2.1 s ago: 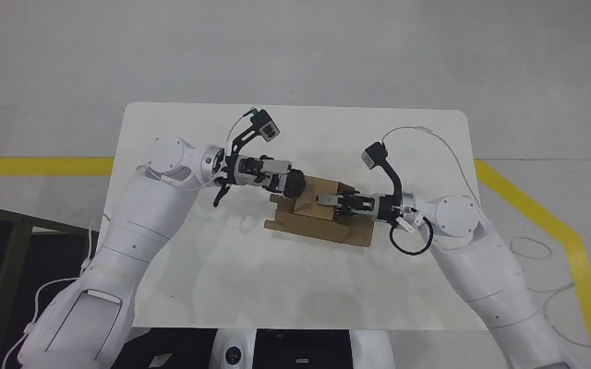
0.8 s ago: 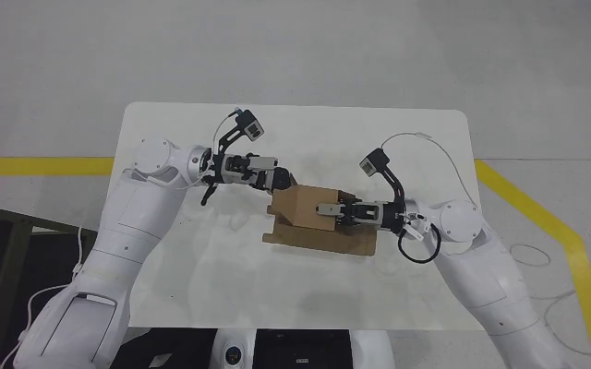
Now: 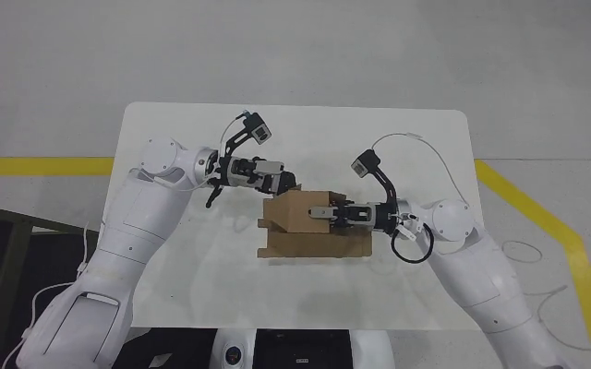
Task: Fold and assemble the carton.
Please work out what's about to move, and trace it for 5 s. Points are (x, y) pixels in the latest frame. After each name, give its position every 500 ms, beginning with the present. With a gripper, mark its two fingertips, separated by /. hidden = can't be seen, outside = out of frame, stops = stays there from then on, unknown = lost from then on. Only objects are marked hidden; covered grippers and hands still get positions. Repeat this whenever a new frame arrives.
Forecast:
brown cardboard carton: (315, 224) (330, 202) (331, 190) (333, 178) (329, 172) (325, 173) (339, 182) (345, 199) (347, 196) (347, 192) (347, 191)
left gripper: (284, 168)/(293, 184) (281, 169)/(290, 187) (285, 171)/(294, 189) (289, 173)/(298, 191) (288, 172)/(295, 191) (284, 171)/(291, 191) (274, 165)/(283, 184) (269, 169)/(272, 177) (264, 170)/(253, 155) (264, 172)/(247, 149) (265, 177)/(245, 152)
right gripper: (308, 212)/(311, 217) (324, 189)/(327, 194) (326, 177)/(329, 182) (328, 165)/(330, 170) (323, 170)/(325, 175) (317, 176)/(319, 181) (335, 175)/(337, 180) (341, 191)/(343, 196) (345, 187)/(347, 191) (347, 182)/(349, 186) (347, 180)/(349, 184)

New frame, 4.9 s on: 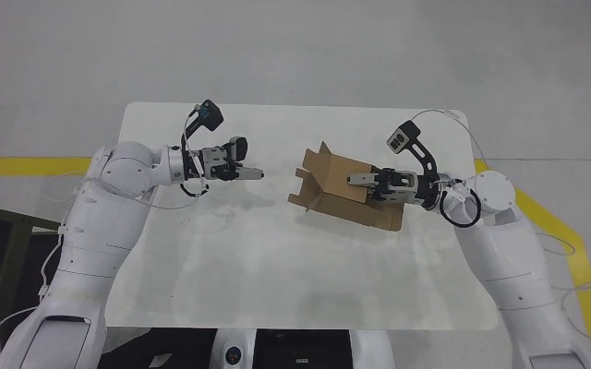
brown cardboard carton: (347, 190) (346, 194) (344, 196) (335, 202) (331, 204) (327, 205) (342, 182) (340, 179) (333, 183) (327, 186) (325, 192)
left gripper: (264, 174)/(245, 149) (268, 185)/(247, 165) (285, 197)/(270, 177) (295, 199)/(279, 179) (299, 200)/(284, 179) (298, 196)/(282, 176) (292, 195)/(276, 174) (290, 193)/(273, 172) (288, 191)/(272, 170) stops
right gripper: (347, 179)/(349, 184) (347, 183)/(349, 187) (346, 185)/(348, 190) (337, 193)/(340, 197) (330, 196)/(332, 201) (322, 200)/(325, 204) (337, 173)/(339, 178) (336, 170)/(338, 175) (328, 174)/(330, 179) (320, 179)/(323, 184) (319, 184)/(321, 188)

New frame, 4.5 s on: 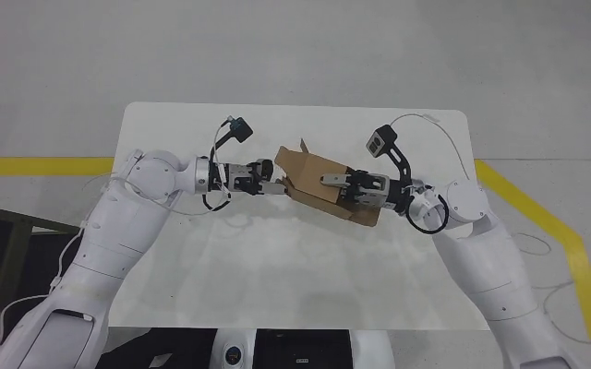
brown cardboard carton: (327, 186) (325, 192) (322, 198) (333, 183) (329, 180) (337, 184) (325, 193) (319, 197) (320, 196) (324, 192) (331, 187)
right gripper: (320, 179)/(323, 184) (319, 184)/(321, 188) (317, 188)/(319, 193) (326, 171)/(329, 176) (323, 169)/(325, 174) (333, 174)/(336, 178) (322, 184)/(325, 188) (310, 193)/(313, 197) (313, 189)/(316, 194) (318, 184)/(321, 189) (326, 177)/(328, 182)

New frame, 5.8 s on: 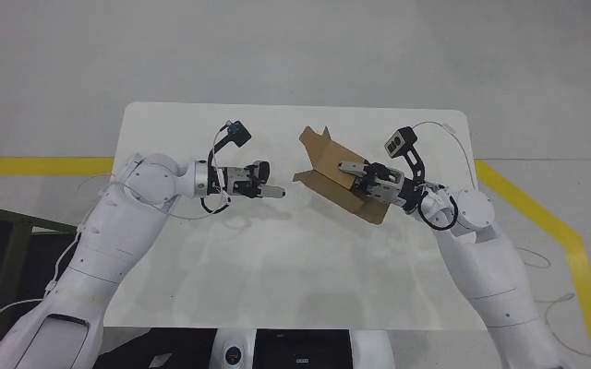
brown cardboard carton: (343, 178) (336, 183) (328, 189) (323, 192) (322, 193) (322, 212) (314, 232) (318, 223) (324, 213) (323, 212) (328, 208)
left gripper: (285, 193)/(267, 172) (289, 190)/(271, 168) (290, 188)/(273, 167) (291, 187)/(274, 167) (293, 190)/(276, 169) (281, 180)/(262, 163) (284, 180)/(265, 163) (290, 187)/(273, 167) (295, 192)/(279, 172) (301, 194)/(284, 173) (295, 191)/(279, 171)
right gripper: (338, 165)/(340, 171) (329, 172)/(332, 177) (320, 179)/(323, 184) (314, 185)/(317, 189) (313, 185)/(316, 190) (314, 205)/(316, 209) (307, 227)/(310, 231) (310, 215)/(313, 220) (318, 204)/(320, 208) (316, 205)/(319, 209) (319, 200)/(322, 204)

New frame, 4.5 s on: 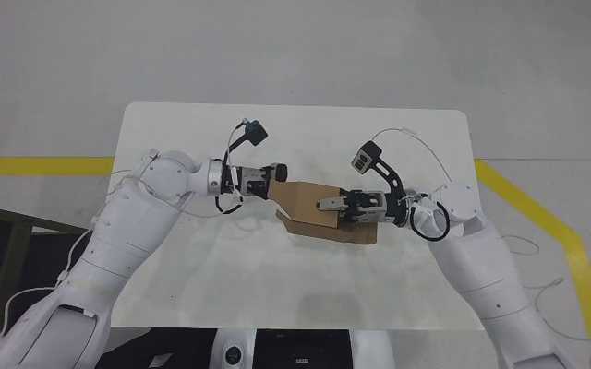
brown cardboard carton: (323, 212) (328, 208) (334, 201) (331, 201) (327, 203) (336, 201) (331, 216) (329, 212) (330, 207) (333, 204) (333, 203)
left gripper: (301, 194)/(284, 173) (295, 191)/(279, 171) (290, 189)/(274, 171) (293, 195)/(278, 175) (296, 197)/(281, 178) (287, 188)/(271, 170) (285, 184)/(268, 163) (291, 189)/(272, 166) (292, 183)/(274, 165) (290, 181)/(274, 166) (293, 181)/(278, 168)
right gripper: (316, 205)/(319, 209) (319, 200)/(322, 204) (325, 192)/(328, 196) (322, 192)/(325, 196) (317, 193)/(320, 197) (326, 191)/(329, 196) (319, 208)/(322, 213) (318, 204)/(321, 209) (320, 201)/(323, 205) (321, 197)/(324, 202) (320, 196)/(323, 200)

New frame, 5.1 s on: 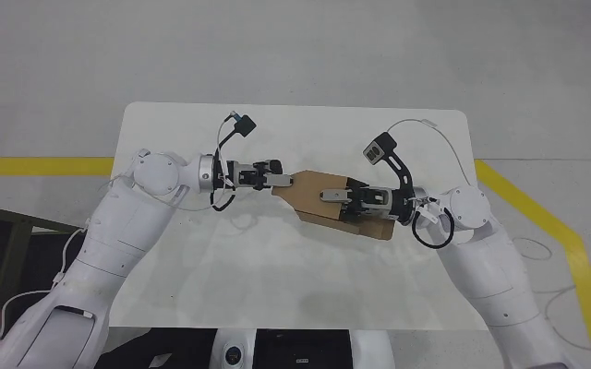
brown cardboard carton: (333, 203) (335, 202) (336, 200) (337, 200) (337, 199) (334, 199) (334, 213) (336, 215) (333, 214) (331, 212) (329, 210)
left gripper: (294, 181)/(280, 169) (292, 180)/(278, 169) (290, 177)/(277, 167) (291, 178)/(278, 168) (292, 179)/(280, 169) (285, 171)/(272, 162) (284, 180)/(272, 168) (297, 196)/(287, 181) (297, 194)/(288, 180) stops
right gripper: (319, 196)/(322, 200) (321, 194)/(324, 198) (323, 192)/(326, 196) (324, 191)/(327, 195) (324, 190)/(326, 194) (326, 192)/(329, 197) (331, 207)/(333, 211) (332, 208)/(335, 213) (329, 207)/(332, 211) (326, 205)/(329, 210) (324, 204)/(327, 208)

